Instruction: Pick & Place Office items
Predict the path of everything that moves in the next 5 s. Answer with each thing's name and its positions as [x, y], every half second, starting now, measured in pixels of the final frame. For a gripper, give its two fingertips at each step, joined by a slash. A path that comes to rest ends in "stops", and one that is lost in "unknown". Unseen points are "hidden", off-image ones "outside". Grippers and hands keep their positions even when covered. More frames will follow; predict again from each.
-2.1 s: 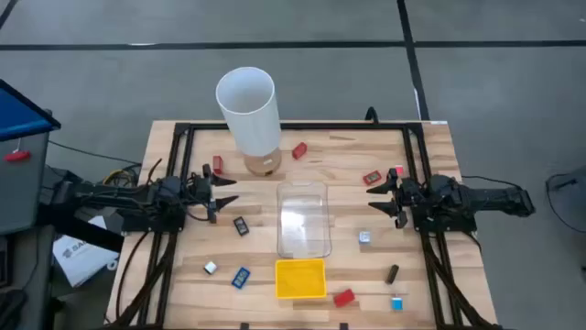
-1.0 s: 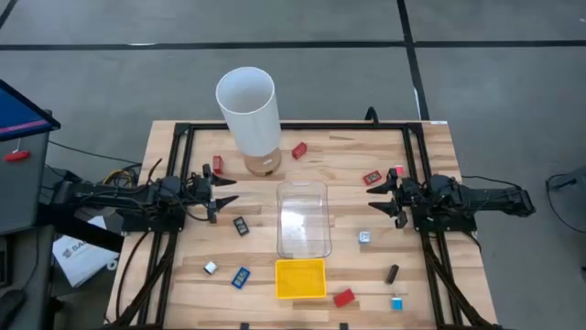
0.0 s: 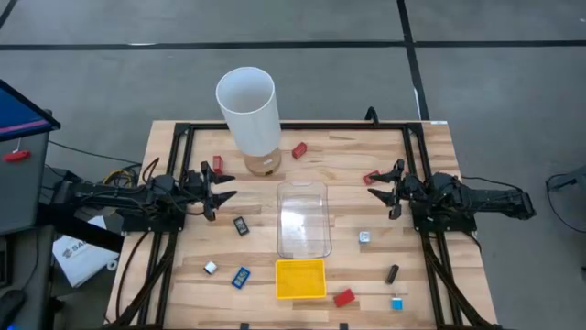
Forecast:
robot's left gripper: [236, 178]/[238, 191] [233, 173]/[236, 186] [223, 157]/[229, 171] [220, 153]/[226, 165] [214, 146]/[222, 155] [240, 195]/[236, 207] [246, 236]/[241, 250] [260, 182]/[271, 193] [228, 168]/[238, 175] [185, 120]/[199, 124] [167, 93]/[187, 96]
robot's right gripper: [367, 189]/[369, 177] [378, 178]/[377, 167] [375, 179]/[374, 170] [376, 173]/[376, 165] [376, 172]/[377, 164] [379, 200]/[374, 190] [383, 212]/[378, 202] [382, 210]/[377, 199] [383, 217]/[378, 207] stops

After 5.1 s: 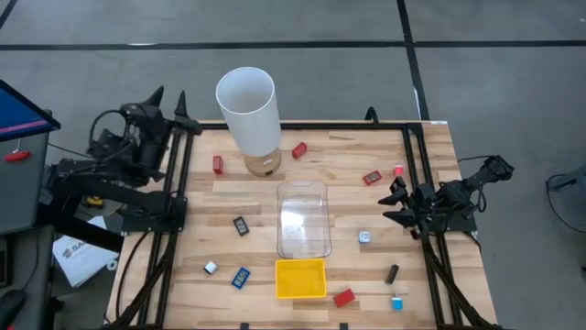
robot's left gripper: [168, 86]/[188, 91] [167, 54]/[190, 58] [143, 36]/[163, 37] [214, 59]/[228, 71] [210, 57]/[220, 73] [171, 40]/[189, 42] [177, 23]/[188, 24] [183, 69]/[192, 68] [184, 90]/[192, 89] [185, 99]/[191, 99] [182, 118]/[190, 119]

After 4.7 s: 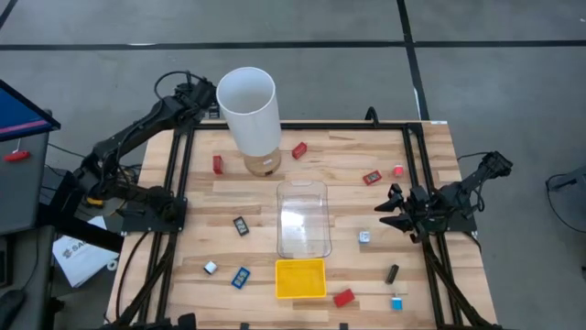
red rectangular block: [218, 165] [218, 165] [218, 165] [218, 165] [218, 165] hidden hidden hidden [226, 173] [242, 201] [263, 216]
robot's left gripper: [186, 106]/[192, 106] [178, 123]/[187, 125] [159, 142]/[168, 142] [187, 153]/[196, 153] [202, 164]/[212, 165] [211, 167]/[224, 167] [211, 166]/[221, 166] [214, 167]/[220, 167] [223, 176]/[229, 177] [237, 201]/[241, 205] [257, 218]/[258, 225]

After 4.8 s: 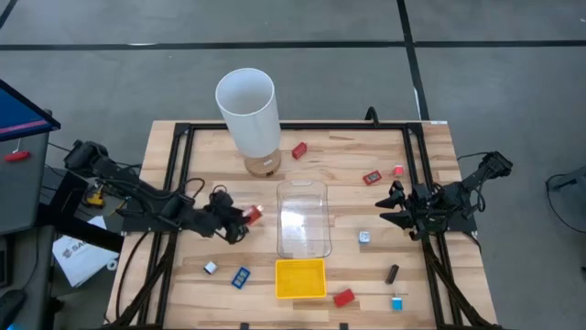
red rectangular block: [253, 214] [277, 218] [302, 222] [307, 220] [308, 220] [309, 220] [309, 220] [309, 219] [309, 219] [312, 220] [317, 219]
robot's left gripper: [248, 213]/[251, 218] [274, 221]/[275, 228] [303, 223]/[304, 231] [305, 217]/[305, 224] [307, 216]/[307, 223] stops

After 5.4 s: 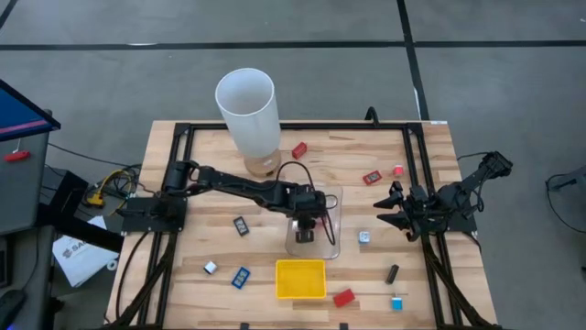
red rectangular block: [319, 219] [312, 218] [306, 216] [301, 215] [296, 223] [293, 229] [300, 219] [307, 198] [310, 192] [310, 200] [309, 211]
clear plastic tray: [314, 221] [313, 220] [312, 219] [308, 218] [305, 219] [303, 219] stops
robot's left gripper: [314, 217]/[314, 224] [304, 213]/[305, 220] [301, 209]/[302, 216] [295, 209]/[296, 215] [293, 223]/[294, 230] [286, 227]/[286, 233] [294, 215]/[295, 222] [303, 191]/[305, 198] [305, 189]/[307, 196] [307, 191]/[309, 197] [301, 213]/[302, 220]

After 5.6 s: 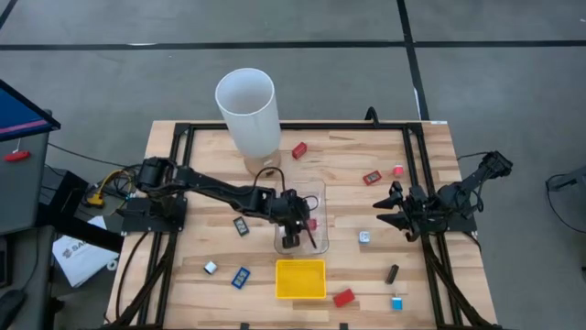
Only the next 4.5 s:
robot's left gripper: [305, 220]/[305, 227] [305, 221]/[305, 228] [306, 218]/[307, 227] [312, 217]/[312, 226] [283, 213]/[285, 223] [265, 198]/[267, 207] [254, 191]/[257, 200] [253, 199]/[255, 208] [252, 204]/[254, 213] [252, 205]/[253, 214]
robot's right gripper: [376, 216]/[373, 206] [377, 216]/[373, 206] [377, 216]/[373, 206] [376, 216]/[373, 207] [373, 202]/[372, 192] [358, 174]/[361, 165] [326, 140]/[328, 134] [314, 134]/[315, 127] [311, 143]/[306, 136] [307, 145]/[302, 137]

